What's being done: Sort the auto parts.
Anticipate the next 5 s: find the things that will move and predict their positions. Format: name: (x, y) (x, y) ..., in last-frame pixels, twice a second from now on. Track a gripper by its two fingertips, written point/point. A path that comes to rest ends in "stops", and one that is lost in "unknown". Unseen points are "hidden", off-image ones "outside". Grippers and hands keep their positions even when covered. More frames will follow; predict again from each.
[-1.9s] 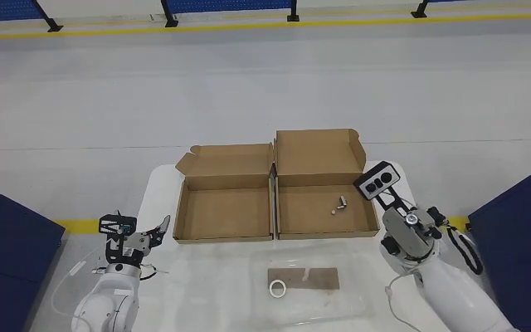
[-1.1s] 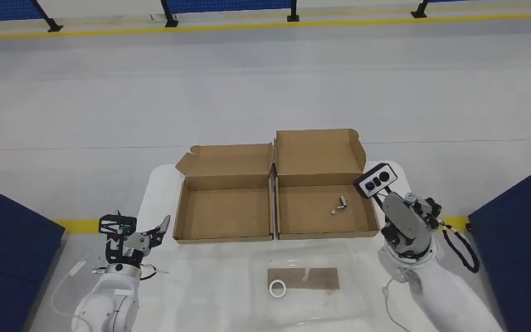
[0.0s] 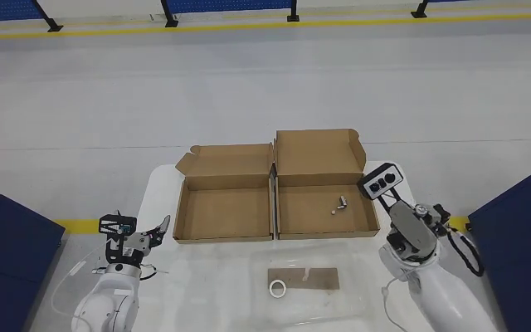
small metal bushing: (421, 210) (446, 207) (431, 215) (433, 236) (401, 239) (372, 240) (362, 245) (362, 245) (362, 245) (358, 239) (340, 213)
robot's right gripper: (425, 211)/(423, 212) (450, 207)/(448, 209) (435, 216)/(433, 217) (435, 238)/(433, 239) (427, 237)/(425, 238) (367, 243)/(366, 244) (366, 245)/(365, 245) (366, 245)/(365, 245) (366, 245)/(365, 245) (362, 241)/(362, 242) (340, 210)/(340, 210)

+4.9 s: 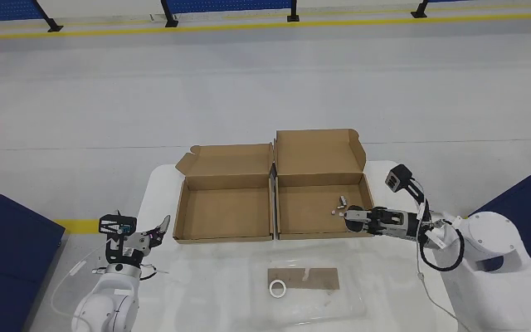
small metal bushing: (341, 214) (334, 207) (334, 207) (333, 206) (326, 205) (324, 203) (324, 201) (324, 199) hidden hidden hidden
robot's right gripper: (344, 215)/(344, 216) (336, 207)/(337, 207) (336, 207)/(337, 207) (336, 207)/(336, 207) (327, 206)/(328, 206) (324, 203)/(325, 203) (326, 207)/(326, 207) (325, 199)/(326, 199) stops

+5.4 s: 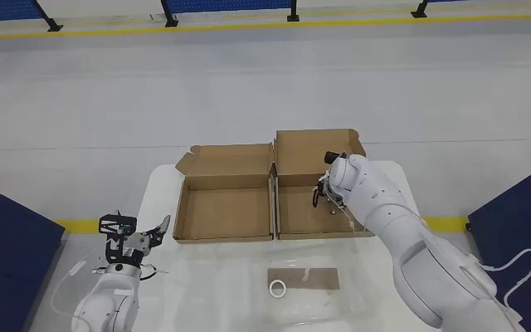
robot's left gripper: (119, 212)/(172, 218) (119, 212)/(172, 218) (119, 212)/(172, 218) (119, 212)/(172, 218) (119, 212)/(172, 218) (119, 212)/(172, 218) (148, 213)/(195, 233) (180, 217)/(221, 252) (192, 222)/(229, 260) (205, 231)/(236, 277) (246, 251)/(262, 310)
robot's right gripper: (313, 191)/(340, 199) (302, 177)/(336, 189) (315, 188)/(339, 198) (345, 231)/(353, 231) (350, 240)/(354, 238) stops

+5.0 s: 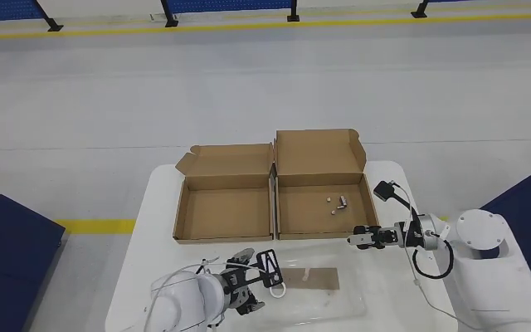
robot's left gripper: (246, 251)/(262, 310) (263, 265)/(274, 326) (269, 267)/(278, 328) (279, 265)/(284, 323) (277, 267)/(284, 323) (274, 257)/(283, 308) (273, 259)/(283, 309) (274, 267)/(281, 304) (275, 276)/(278, 293) (274, 273)/(278, 296) (274, 271)/(278, 295)

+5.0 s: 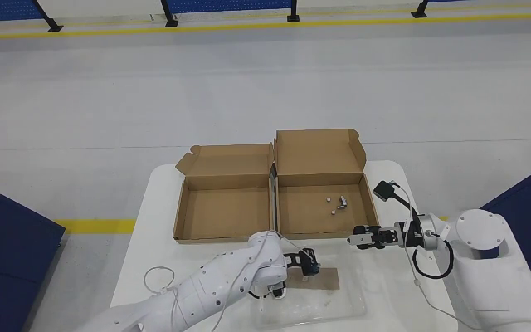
large metal ring: (277, 290) (278, 293) (286, 291) (294, 290) (296, 285) (299, 281) (302, 276) (295, 276) (294, 281) (296, 290) (298, 299)
robot's left gripper: (274, 271)/(278, 295) (275, 279)/(277, 292) (278, 281)/(279, 282) (292, 282)/(292, 284) (298, 277)/(299, 278) (298, 276)/(298, 277) (304, 267)/(304, 269) (296, 268)/(296, 270) (300, 271)/(300, 273) (302, 274)/(302, 276) (303, 282)/(303, 285)

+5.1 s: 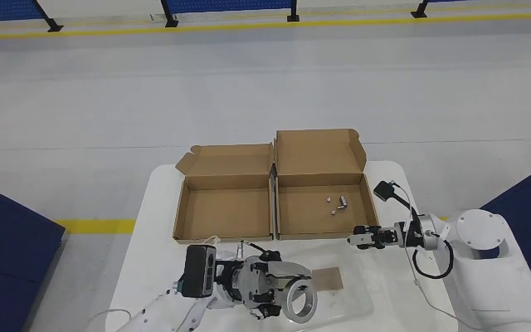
large metal ring: (299, 301) (300, 304) (301, 305) (266, 293) (248, 282) (225, 271) (249, 286) (226, 275) (218, 268) (245, 258) (273, 234)
robot's left gripper: (303, 283)/(304, 286) (287, 280)/(287, 283) (308, 285)/(308, 288) (268, 271)/(268, 274) (261, 263)/(261, 266) (219, 246)/(218, 249) (270, 267)/(270, 271) (226, 252)/(226, 255) (233, 242)/(233, 246) (231, 241)/(232, 244) (275, 216)/(275, 218)

